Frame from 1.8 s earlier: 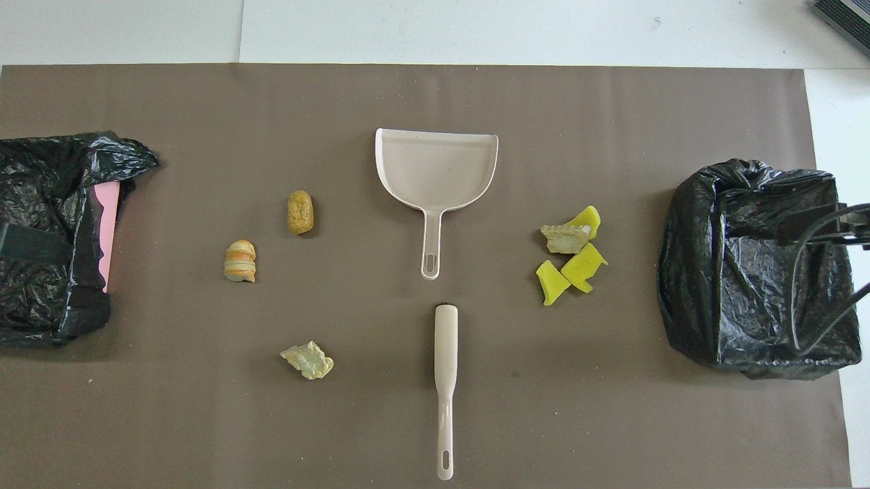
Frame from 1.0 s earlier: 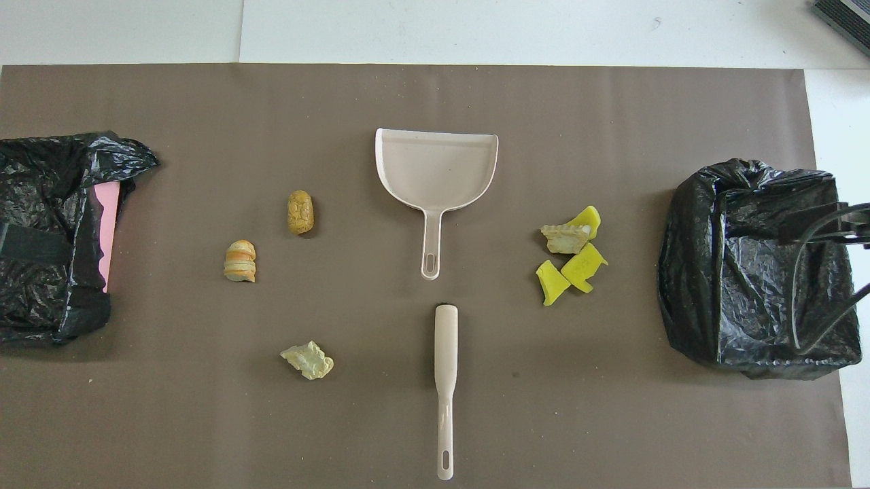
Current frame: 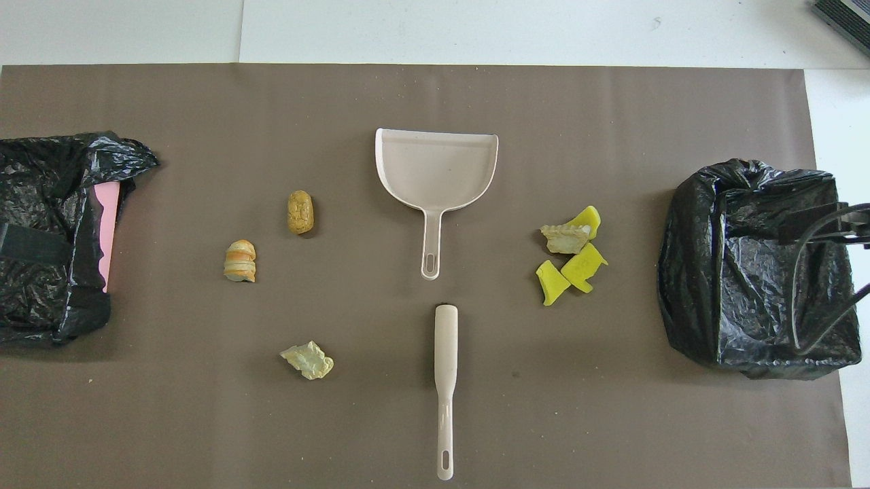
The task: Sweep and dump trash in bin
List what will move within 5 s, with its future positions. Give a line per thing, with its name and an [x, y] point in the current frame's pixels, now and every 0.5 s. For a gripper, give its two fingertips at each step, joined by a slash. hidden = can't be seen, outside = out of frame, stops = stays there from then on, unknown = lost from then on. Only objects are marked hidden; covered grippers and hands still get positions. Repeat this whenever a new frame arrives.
robot's left gripper: [54, 256]/outside [54, 256]/outside [46, 259]/outside [41, 257]/outside [37, 258]/outside [205, 310]/[125, 292] [374, 387]/[312, 373] [456, 439]/[402, 429] [461, 433]/[414, 427] [454, 439]/[424, 437] [438, 446]/[423, 445]
robot's right gripper: [864, 238]/[785, 235] [864, 238]/[785, 235] [864, 235]/[785, 232] [858, 237]/[780, 235] [813, 235]/[742, 233] [646, 224]/[587, 225] [550, 233]/[496, 223] [476, 245]/[425, 232] [463, 235]/[415, 222] [456, 242]/[416, 232] [444, 251]/[427, 246]

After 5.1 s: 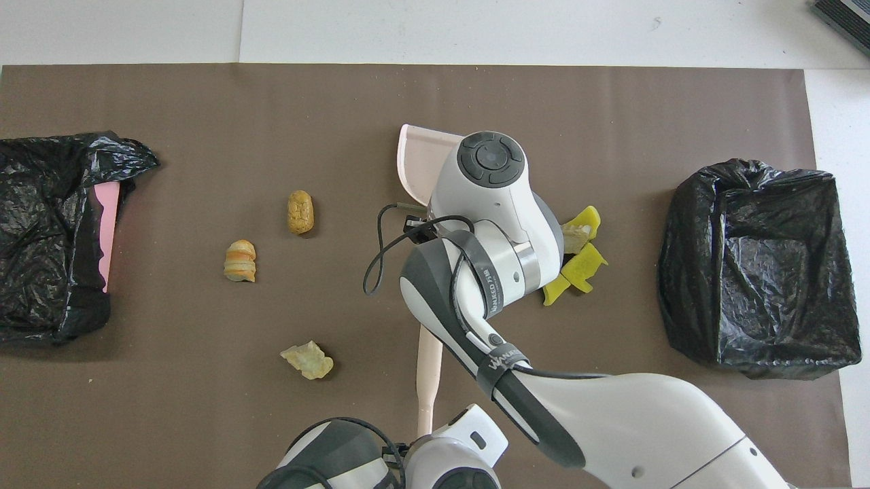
beige dustpan: [451, 187] [449, 184] [461, 199] [461, 245] [443, 258] [432, 262] [435, 271] [436, 276] [431, 280] [423, 285] [423, 285]
beige hand brush: [428, 386] [347, 359] [242, 313] [194, 284] [228, 272] [273, 278] [339, 301] [374, 320] [334, 357] [273, 408] [297, 408]
golden-brown oval nugget: [300, 212] [300, 212] [300, 212] [300, 212] [300, 212] [314, 214] [371, 222] [402, 227] [403, 231] [397, 236] [397, 236]
orange-striped croissant piece: [241, 261] [241, 261] [241, 261] [242, 260] [257, 259] [307, 268] [393, 292] [437, 300] [435, 298] [430, 304] [430, 304]
robot's left gripper: [429, 451]/[413, 451] [351, 419]/[334, 419] [246, 366]/[229, 370] [203, 341]/[187, 346] [230, 321]/[215, 323] [267, 328]/[252, 327] [324, 349]/[310, 346] [380, 376]/[366, 373] [319, 424]/[302, 424] [294, 458]/[277, 467] [335, 446]/[324, 458]
robot's right gripper: [447, 251]/[429, 247] [464, 234]/[446, 235] [527, 240]/[512, 251] [542, 251]/[536, 269] [515, 263]/[511, 281] [508, 271]/[503, 289] [510, 284]/[505, 302] [510, 285]/[505, 303] [510, 287]/[505, 305] [503, 294]/[499, 312] [503, 294]/[499, 312]

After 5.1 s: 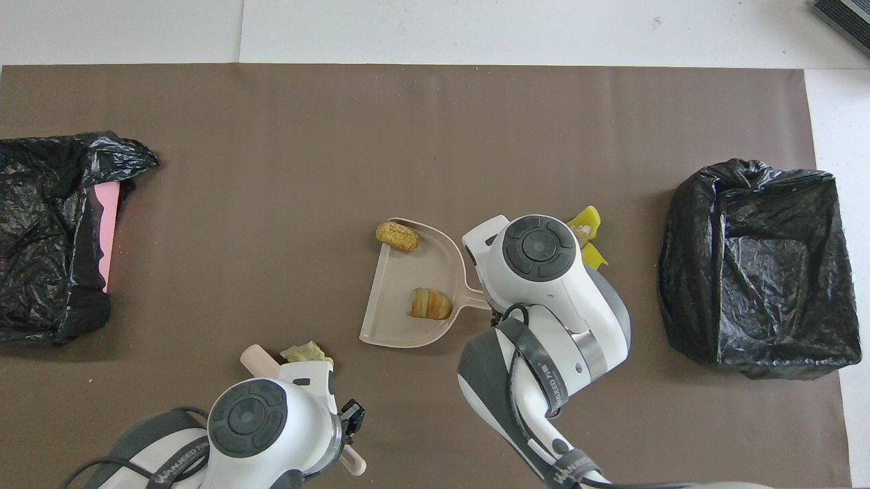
beige dustpan: [423, 285] [423, 285] [423, 285] [423, 285] [423, 283] [423, 283] [425, 284] [426, 285] [431, 281] [455, 267] [457, 271]
beige hand brush: [300, 407] [337, 354] [382, 348] [402, 356] [360, 369] [336, 373] [353, 361] [387, 352] [363, 345] [343, 359] [353, 384]
golden-brown oval nugget: [397, 236] [397, 236] [397, 236] [397, 236] [397, 235] [397, 234] [397, 235] [398, 236] [403, 232] [428, 218] [433, 224]
orange-striped croissant piece: [430, 304] [430, 304] [430, 304] [436, 304] [435, 304] [434, 304] [436, 306] [438, 308] [445, 303] [468, 289] [470, 294]
pale yellow pastry scrap: [307, 359] [334, 313] [393, 294] [420, 296] [387, 306] [376, 309] [390, 307] [407, 300] [409, 290] [429, 270] [432, 275]
robot's left gripper: [345, 441]/[334, 454] [379, 387]/[369, 398] [405, 397]/[391, 401] [413, 410]/[399, 411] [359, 431]/[343, 432] [338, 435]/[321, 437] [364, 421]/[349, 422] [399, 408]/[383, 408] [375, 407]/[359, 408] [351, 417]/[335, 419] [368, 439]/[352, 442]
robot's right gripper: [503, 294]/[499, 312] [503, 294]/[499, 312] [503, 294]/[499, 312] [503, 294]/[499, 312] [502, 293]/[499, 311] [503, 288]/[499, 306] [504, 291]/[500, 309] [504, 291]/[500, 309] [508, 285]/[504, 303] [533, 267]/[528, 286] [534, 277]/[530, 295]

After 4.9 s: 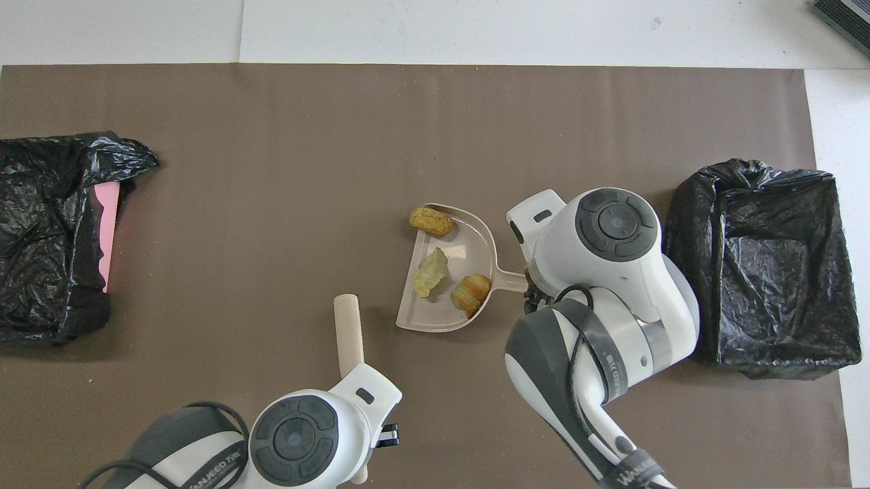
beige dustpan: [457, 270] [458, 272] [458, 272] [458, 272] [458, 272] [458, 272] [458, 272] [458, 272] [457, 278] [464, 271] [562, 238]
beige hand brush: [353, 384] [353, 384] [378, 411] [400, 437] [411, 453] [418, 454] stops
golden-brown oval nugget: [431, 221] [446, 239] [436, 239] [430, 239] [430, 239] [430, 239] [430, 239] [430, 239] [431, 242] [433, 237] [524, 199]
orange-striped croissant piece: [470, 293] [469, 296] [469, 296] [469, 296] [469, 296] [469, 296] [469, 296] [469, 296] [469, 300] [479, 293] [569, 266]
pale yellow pastry scrap: [431, 273] [436, 288] [434, 285] [432, 284] [432, 284] [432, 284] [432, 284] [432, 284] [432, 286] [438, 283] [527, 251]
robot's left gripper: [365, 441]/[349, 444] [366, 441]/[350, 444] [387, 473]/[371, 476] outside outside outside outside [441, 450]/[386, 457] [339, 319]/[276, 320] [233, 239]/[159, 233] [71, 237]/outside
robot's right gripper: [535, 275]/[531, 293] [537, 272]/[531, 306] [538, 243]/[527, 296] [568, 231]/[552, 279] [555, 251]/[534, 296] [550, 238]/[533, 287] [538, 252]/[529, 303] [538, 265]/[532, 315] [534, 281]/[531, 303] [540, 275]/[539, 293] [641, 244]/[638, 265]

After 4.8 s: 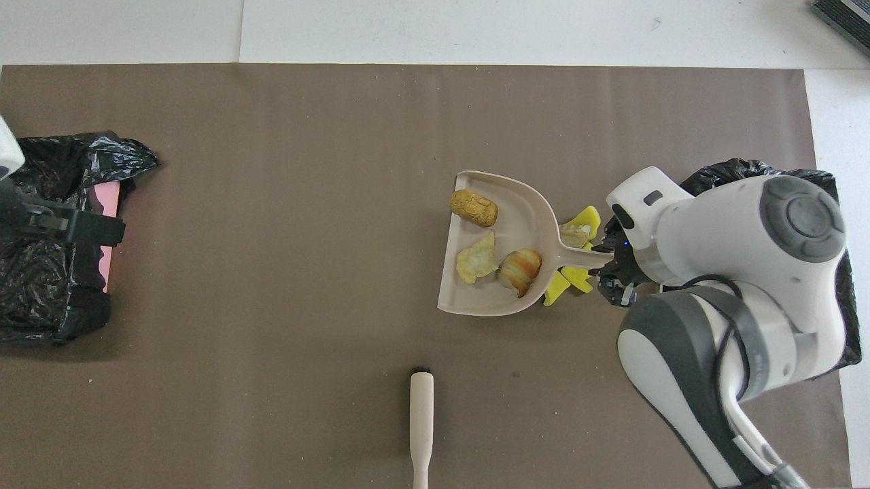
beige dustpan: [508, 246] [678, 222] [800, 225] [855, 246] [834, 264] [849, 253] [846, 239] [737, 199] [576, 173] [474, 172] [416, 178]
golden-brown oval nugget: [473, 208] [636, 178] [754, 186] [795, 214] [737, 255] [735, 262] [737, 267] stops
orange-striped croissant piece: [519, 272] [678, 254] [802, 258] [856, 272] [801, 299] [786, 301] stops
pale yellow pastry scrap: [477, 258] [637, 234] [757, 239] [808, 263] [767, 283] [747, 293] [743, 298] stops
robot's left gripper: [110, 233]/[23, 219] [51, 246]/outside [50, 255]/outside stops
robot's right gripper: [596, 251]/[594, 271] [774, 236]/[771, 258] outside outside outside outside outside [854, 211]/[841, 238] [630, 216]/[612, 231] [486, 233]/[467, 237] [422, 231]/[404, 230]

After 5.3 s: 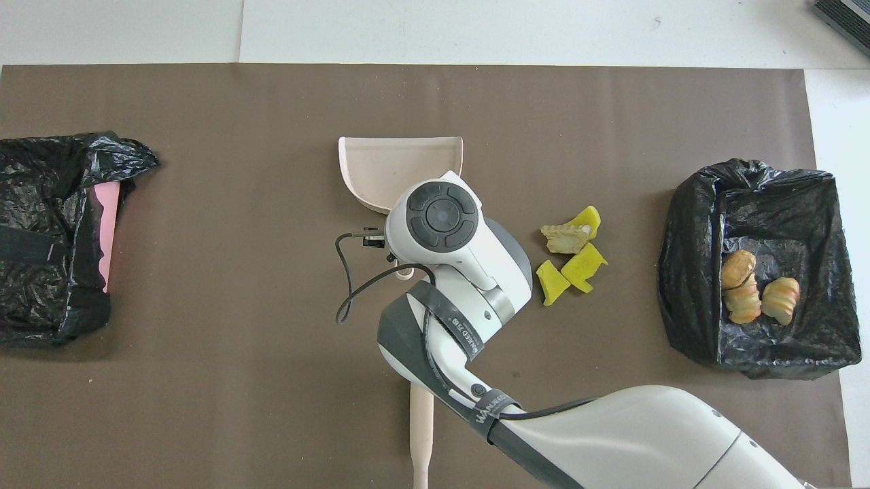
beige dustpan: [402, 189] [405, 189] [405, 189] [405, 189] [405, 189] [405, 189] [405, 189] [407, 188] [400, 189] [395, 225] [412, 276]
beige hand brush: [421, 450] [421, 450] [421, 450] [421, 450] [421, 450] [421, 450] [421, 450] [421, 447] [463, 424] [584, 357] [647, 293]
robot's left gripper: [48, 257]/outside [50, 259]/outside [58, 251]/outside [217, 210]/[145, 198] [371, 221]/[313, 213] [425, 240]/[374, 237] [420, 245]/[374, 242] [411, 240]/[388, 239] [389, 240]/[372, 236] [342, 269]/[330, 255] [354, 314]/[347, 297]
robot's right gripper: [410, 243]/[393, 242] [430, 241]/[390, 240] [459, 287]/[399, 282] [457, 419]/[398, 419] [444, 463]/[389, 461] [448, 484]/[395, 483] outside [431, 488]/[416, 488] [465, 462]/[450, 462] [593, 402]/[577, 403] [682, 312]/[665, 315]

